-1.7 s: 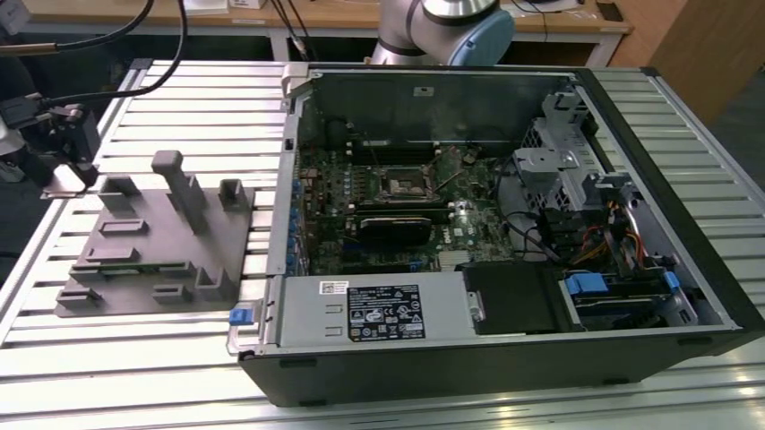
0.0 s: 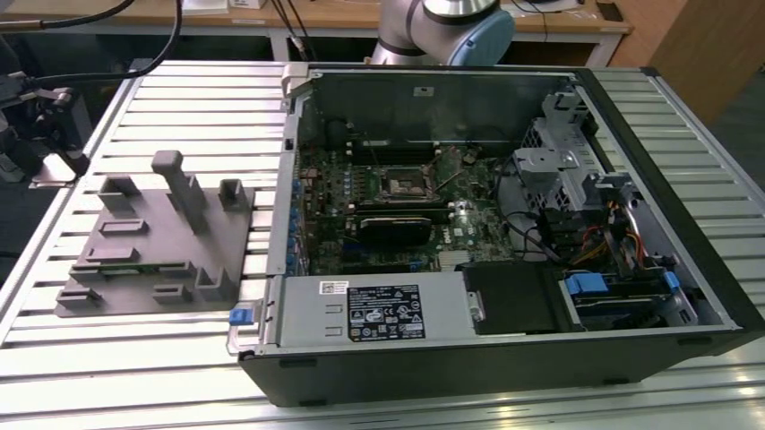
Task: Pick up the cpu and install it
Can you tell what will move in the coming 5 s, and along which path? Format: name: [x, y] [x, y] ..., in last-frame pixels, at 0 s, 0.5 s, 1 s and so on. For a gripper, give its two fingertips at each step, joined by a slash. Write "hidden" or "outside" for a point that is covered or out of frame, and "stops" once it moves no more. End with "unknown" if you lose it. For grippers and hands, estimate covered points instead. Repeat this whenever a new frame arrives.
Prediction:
square silver CPU chip: [54, 171] [50, 168] [47, 165] [43, 162] [39, 159] [37, 156] [31, 152] [26, 146] [20, 140] [16, 135] [10, 128]
gripper: [90, 179]/[50, 180] [87, 176]/[47, 176] [85, 173]/[44, 174] [82, 170]/[41, 171] [79, 167]/[38, 168] [77, 165]/[35, 165] [73, 161]/[30, 161] [68, 156]/[25, 157] [64, 151]/[20, 152] [59, 146]/[14, 147] [52, 139]/[6, 139]

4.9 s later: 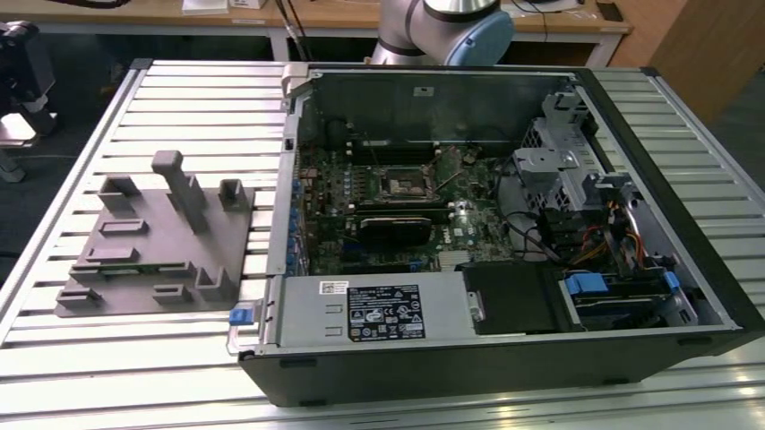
square silver CPU chip: [11, 130] [5, 121] [0, 112] [2, 112] [9, 112] [16, 112] [22, 112] [29, 112] [35, 112] [42, 112] [50, 112]
gripper: [53, 140]/[8, 141] [46, 132]/outside [40, 125]/outside [44, 125]/outside [51, 125]/[4, 125] [58, 125]/[11, 125] [65, 125]/[18, 125] [72, 125]/[25, 125] [79, 125]/[32, 125] [86, 124]/[39, 125] [92, 124]/[46, 125]

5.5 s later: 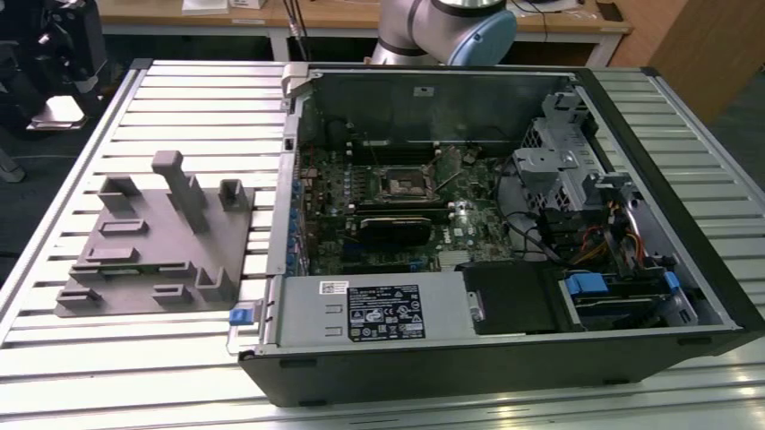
square silver CPU chip: [59, 112] [66, 112] [75, 112] [86, 112] [97, 112] [109, 112] [121, 112] [129, 112] [132, 112] [140, 112] [153, 112]
gripper: [99, 124]/[52, 125] [106, 124]/[59, 124] [114, 124]/[68, 124] [124, 124]/[77, 124] [136, 123]/[90, 124] [148, 123]/[102, 123] [159, 123]/[113, 123] [165, 123]/[120, 124] [166, 124]/[120, 124] [175, 123]/[130, 124] [186, 123]/[141, 123]

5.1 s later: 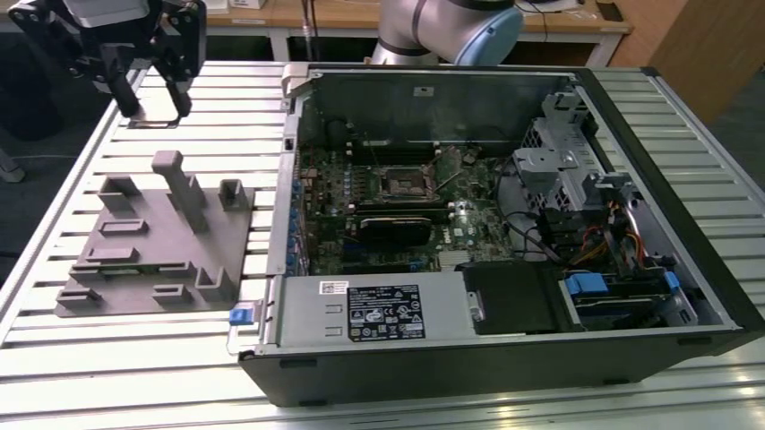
square silver CPU chip: [155, 112] [165, 112] [173, 112] [181, 112] [190, 112] [199, 112] [208, 112] [217, 112] [225, 112] [233, 112] [242, 112]
gripper: [188, 123]/[143, 123] [198, 123]/[153, 123] [206, 123]/[161, 123] [213, 123]/[168, 123] [221, 123]/[177, 123] [231, 123]/[186, 123] [239, 122]/[194, 123] [247, 122]/[203, 123] [255, 122]/[211, 123] [263, 122]/[219, 122] [271, 122]/[227, 122]

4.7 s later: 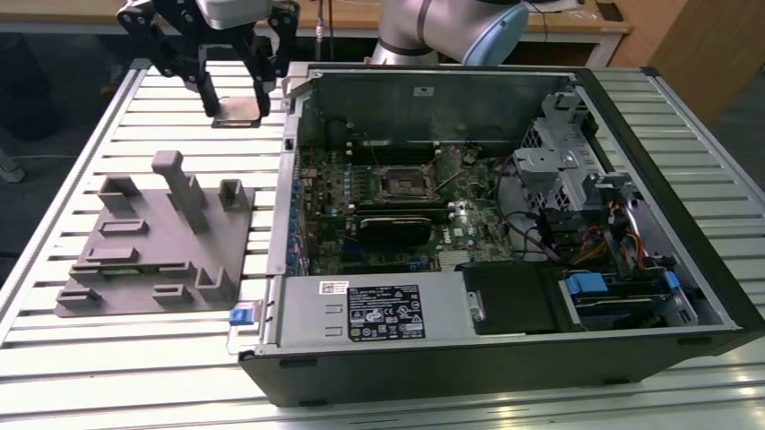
square silver CPU chip: [237, 112] [245, 112] [254, 112] [263, 112] [272, 111] [281, 111] [290, 111] [300, 111] [309, 111] [319, 111] [328, 111]
gripper: [266, 122]/[222, 122] [274, 122]/[230, 122] [282, 122]/[238, 122] [290, 122]/[247, 122] [299, 122]/[255, 122] [308, 122]/[264, 122] [317, 121]/[273, 122] [325, 121]/[282, 122] [334, 121]/[291, 121] [343, 121]/[300, 121] [352, 121]/[309, 121]

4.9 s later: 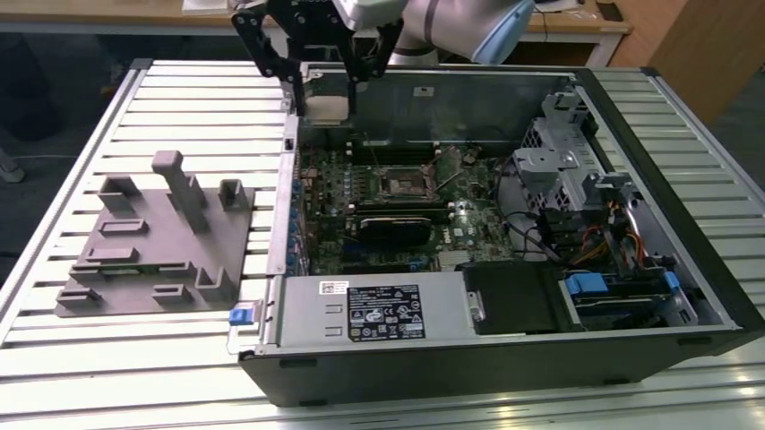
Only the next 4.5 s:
square silver CPU chip: [326, 111] [336, 111] [346, 110] [356, 110] [368, 108] [383, 105] [397, 102] [411, 99] [425, 99] [437, 98]
gripper: [350, 121]/[308, 121] [359, 121]/[317, 121] [370, 121]/[327, 121] [378, 120]/[337, 120] [386, 115]/[345, 115] [396, 106]/[356, 106] [413, 107]/[373, 107] [430, 108]/[391, 108] [442, 108]/[404, 108] [454, 106]/[416, 106]

